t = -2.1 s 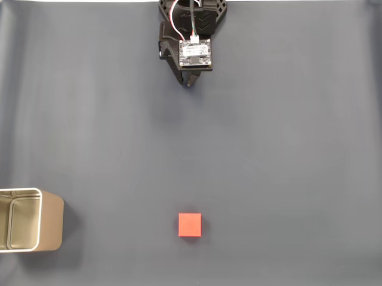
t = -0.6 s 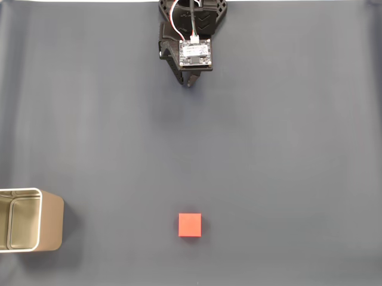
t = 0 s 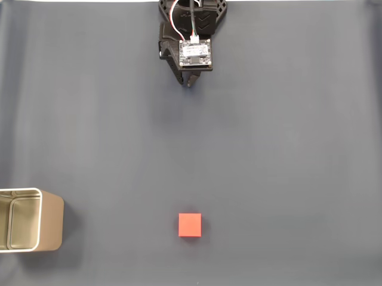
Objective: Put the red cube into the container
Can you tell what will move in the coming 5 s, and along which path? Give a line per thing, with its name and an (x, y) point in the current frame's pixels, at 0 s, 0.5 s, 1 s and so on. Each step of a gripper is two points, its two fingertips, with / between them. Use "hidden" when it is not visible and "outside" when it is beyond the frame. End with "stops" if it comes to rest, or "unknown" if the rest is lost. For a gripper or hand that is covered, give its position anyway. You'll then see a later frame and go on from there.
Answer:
red cube: (190, 225) (190, 225) (190, 225) (190, 225) (190, 225) (190, 225) (190, 225) (190, 225) (189, 225) (181, 223) (148, 208)
gripper: (184, 71)/(184, 71) (182, 90)/(182, 90) (176, 101)/(176, 101) (172, 119)/(175, 119) (161, 159)/(197, 162) (157, 203)/(202, 209) (173, 219)/(216, 223) (175, 221)/(218, 225) (175, 224)/(208, 227) (175, 221)/(190, 222) (144, 210)/(160, 212)

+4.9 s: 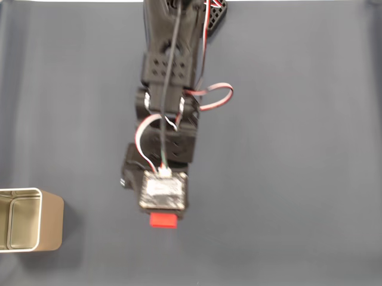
red cube: (164, 215) (86, 181) (15, 177) hidden (0, 206) (0, 208) (20, 223) (25, 226) stops
gripper: (155, 215)/(171, 217) (77, 180)/(93, 186) outside/(15, 180) outside outside outside outside/(7, 240) outside/(7, 243) outside (62, 207)/(62, 207) (159, 158)/(159, 158)

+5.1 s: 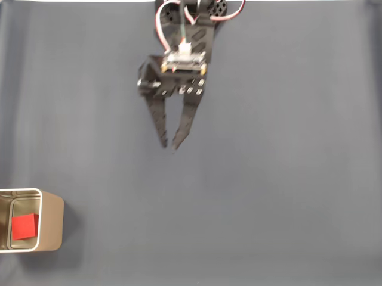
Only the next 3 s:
gripper: (168, 147)/(168, 147) (176, 121)/(176, 121) (182, 93)/(182, 93) (185, 74)/(185, 74) stops

